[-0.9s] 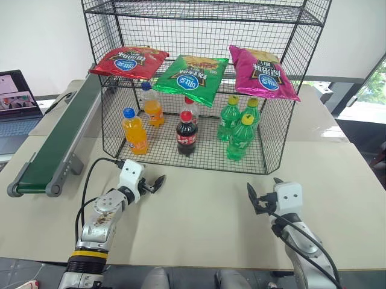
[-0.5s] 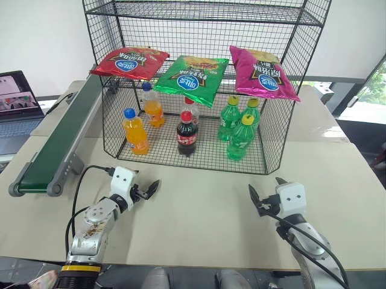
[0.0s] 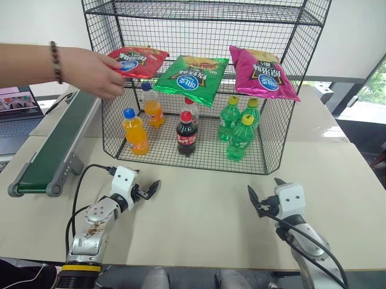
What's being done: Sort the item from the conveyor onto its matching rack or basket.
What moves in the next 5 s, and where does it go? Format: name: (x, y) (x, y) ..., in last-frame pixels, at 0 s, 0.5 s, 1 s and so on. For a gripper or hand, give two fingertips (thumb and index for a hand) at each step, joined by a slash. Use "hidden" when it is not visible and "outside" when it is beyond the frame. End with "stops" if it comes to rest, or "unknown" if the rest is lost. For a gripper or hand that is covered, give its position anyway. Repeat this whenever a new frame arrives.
red chip bag: (130, 63) (28, 57) (93, 70) (81, 79) (72, 92) (61, 109) (46, 129) (34, 156) (26, 162) (61, 111) (103, 72)
green chip bag: (192, 78) (210, 80) stops
left gripper: (160, 180)/(139, 170) (162, 180)/(141, 170) (161, 178)/(141, 167) (144, 164)/(123, 157) (80, 158)/(75, 151) (41, 172)/(38, 152) (32, 179)/(26, 157) (27, 180)/(21, 160) (16, 175)/(13, 164) (59, 114)/(57, 106) (103, 68)/(101, 61)
right gripper: (248, 185)/(274, 178) (247, 185)/(274, 178) (246, 185)/(273, 178) (225, 174)/(247, 158) (195, 184)/(207, 154) (191, 183)/(202, 150) (188, 182)/(198, 145) (188, 181)/(198, 144) (188, 180)/(198, 143) (196, 166)/(212, 133) (204, 151)/(226, 121)
human hand: (122, 66)/(125, 78) (18, 55)/(14, 61) (86, 72)/(93, 81) outside outside outside outside outside outside outside outside

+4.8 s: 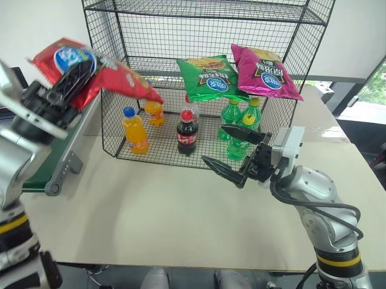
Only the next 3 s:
red chip bag: (93, 74) (117, 69) (134, 66) (139, 64) (140, 61) (138, 59) (136, 58)
left gripper: (93, 68)/(91, 61) (117, 67)/(115, 61) (134, 69)/(132, 64) (143, 65)/(140, 58) (147, 88)/(137, 80) (147, 133)/(127, 126) (150, 163)/(125, 157)
right gripper: (201, 157)/(221, 126) (207, 144)/(233, 115) (211, 137)/(240, 110) (211, 141)/(239, 114) (215, 150)/(242, 126) (221, 161)/(247, 143) (227, 174)/(251, 162)

